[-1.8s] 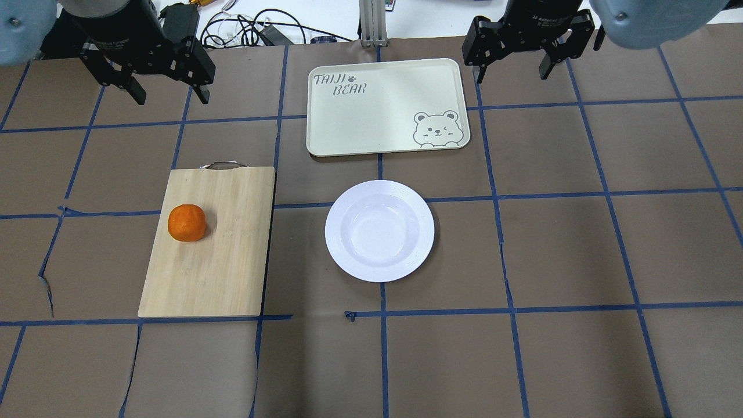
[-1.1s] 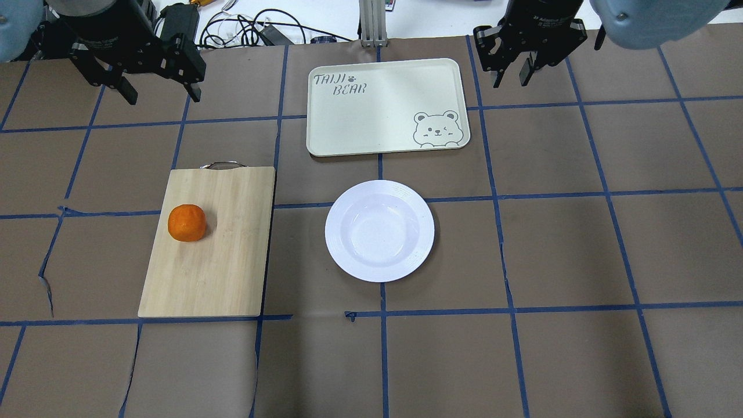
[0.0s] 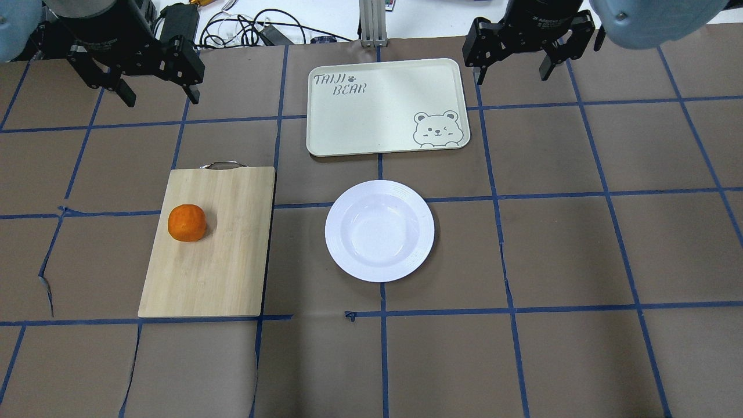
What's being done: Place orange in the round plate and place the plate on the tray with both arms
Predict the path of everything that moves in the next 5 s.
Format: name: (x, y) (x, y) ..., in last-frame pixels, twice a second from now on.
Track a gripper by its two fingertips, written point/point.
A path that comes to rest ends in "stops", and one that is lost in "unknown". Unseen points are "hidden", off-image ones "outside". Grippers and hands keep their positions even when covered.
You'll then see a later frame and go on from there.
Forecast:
orange: (187, 223) (187, 223) (187, 223) (187, 223) (187, 223) (187, 223) (187, 223) (187, 223) (186, 222) (207, 194) (253, 166)
robot's left gripper: (135, 103)/(194, 100) (135, 105)/(194, 102) (136, 106)/(194, 103) (135, 116)/(193, 113) (115, 147)/(168, 137) (137, 194)/(183, 183) (157, 212)/(199, 207) (167, 222)/(206, 218) (174, 224)/(204, 220) (181, 202)/(212, 196) (246, 166)/(277, 155)

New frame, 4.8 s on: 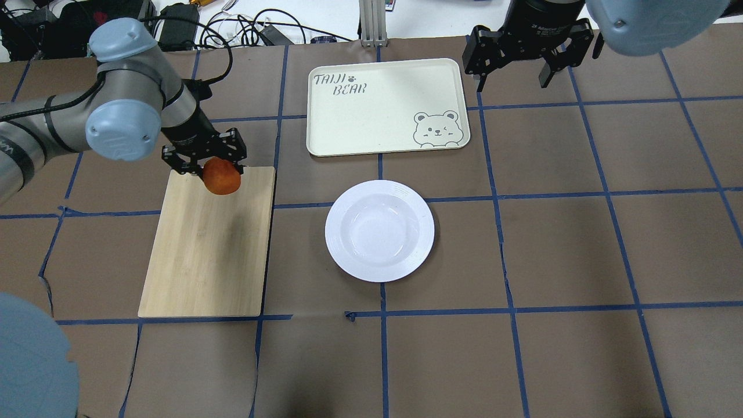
orange: (222, 175) (303, 167) (353, 197) (374, 217) (376, 218) (377, 218) (377, 218) (377, 218) (377, 218) (377, 218) (372, 216)
robot's left gripper: (221, 173)/(252, 164) (293, 172)/(323, 160) (346, 199)/(378, 190) (351, 213)/(390, 204) (319, 185)/(360, 176) (259, 159)/(300, 147) (207, 151)/(249, 136) (163, 141)/(206, 122) (149, 133)/(195, 117) (145, 133)/(192, 119) (148, 139)/(194, 126)
robot's right gripper: (480, 87)/(539, 83) (481, 88)/(539, 84) (482, 91)/(540, 88) (482, 101)/(539, 97) (469, 118)/(522, 117) (438, 175)/(481, 179) (411, 215)/(447, 222) (403, 225)/(437, 233) (402, 230)/(433, 238) (396, 231)/(424, 239) (404, 236)/(413, 238)

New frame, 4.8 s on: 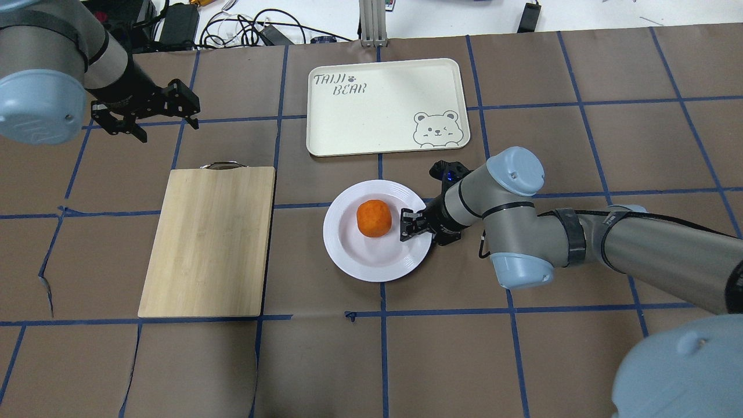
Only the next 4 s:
orange: (374, 218) (368, 211) (357, 195) (358, 169) (360, 127) (359, 83) (365, 89) (370, 94) (375, 95)
white round plate: (377, 231) (376, 222) (375, 204) (376, 176) (374, 135) (373, 90) (379, 95) (383, 100) (388, 100)
robot's left gripper: (147, 138)/(194, 125) (148, 139)/(194, 127) (147, 138)/(194, 126) (140, 133)/(188, 120) (135, 125)/(185, 113) (150, 122)/(200, 117) (152, 123)/(203, 118) stops
robot's right gripper: (400, 235)/(417, 240) (405, 227)/(410, 229) (405, 207)/(408, 208) (406, 175)/(408, 176) (401, 110)/(403, 111) (401, 96)/(403, 97) (409, 105)/(412, 107) (428, 83)/(449, 95) (453, 63)/(493, 69)

